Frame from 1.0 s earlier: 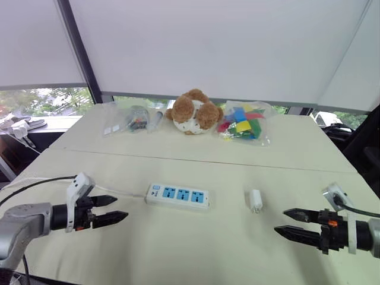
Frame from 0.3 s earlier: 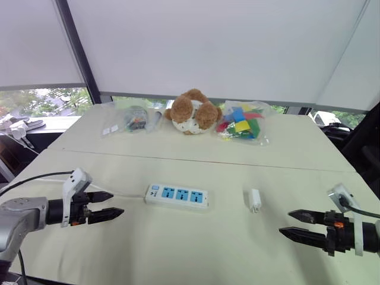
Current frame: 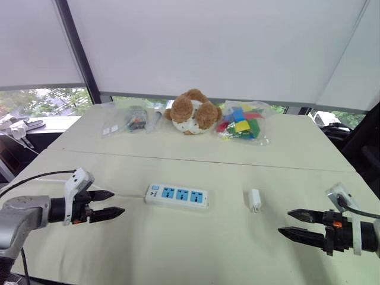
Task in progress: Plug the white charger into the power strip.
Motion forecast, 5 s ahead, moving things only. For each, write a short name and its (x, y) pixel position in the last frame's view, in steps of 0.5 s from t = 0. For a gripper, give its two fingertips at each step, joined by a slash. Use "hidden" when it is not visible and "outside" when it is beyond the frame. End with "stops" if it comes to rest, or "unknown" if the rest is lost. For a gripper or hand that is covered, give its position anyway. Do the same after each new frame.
white power strip: (178, 197) (178, 197) (178, 197) (178, 198) (186, 202) (195, 208) (197, 209) (197, 208) (198, 207) (198, 204) (195, 205)
white charger: (255, 200) (255, 200) (255, 200) (255, 200) (258, 200) (261, 200) (262, 200) (262, 200) (259, 197) (226, 171) (213, 189)
left gripper: (125, 210)/(115, 194) (129, 193)/(122, 174) (157, 207)/(161, 184) (163, 210)/(164, 187) (168, 212)/(168, 190) (176, 217)/(176, 193) (177, 219)/(178, 195) (178, 219)/(179, 194) (179, 219)/(179, 194) (179, 214)/(181, 191) (176, 214)/(178, 191)
right gripper: (278, 229)/(287, 213) (271, 220)/(280, 203) (271, 233)/(280, 210) (281, 237)/(291, 216) (270, 211)/(284, 200) (255, 181)/(274, 183) (250, 185)/(270, 187) (246, 196)/(266, 197) (250, 192)/(260, 191) (218, 166)/(223, 160) (205, 187)/(210, 179)

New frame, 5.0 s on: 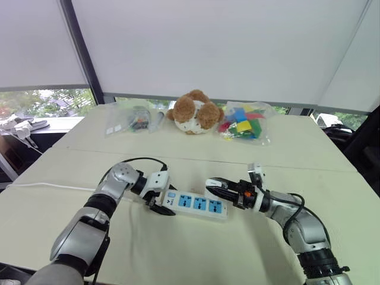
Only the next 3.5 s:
white charger: (213, 189) (214, 194) (213, 198) stops
left gripper: (176, 214)/(178, 191) (174, 215)/(176, 192) (172, 217)/(174, 193) (172, 217)/(173, 194) (171, 220)/(172, 197) (170, 221)/(172, 198) (172, 220)/(173, 197) (169, 224)/(170, 195)
right gripper: (205, 187)/(210, 179) (208, 191)/(211, 183) (205, 198)/(208, 188) (205, 199)/(208, 189) (205, 203)/(207, 192) (205, 204)/(207, 193) (220, 215)/(224, 187) (261, 240)/(262, 207)

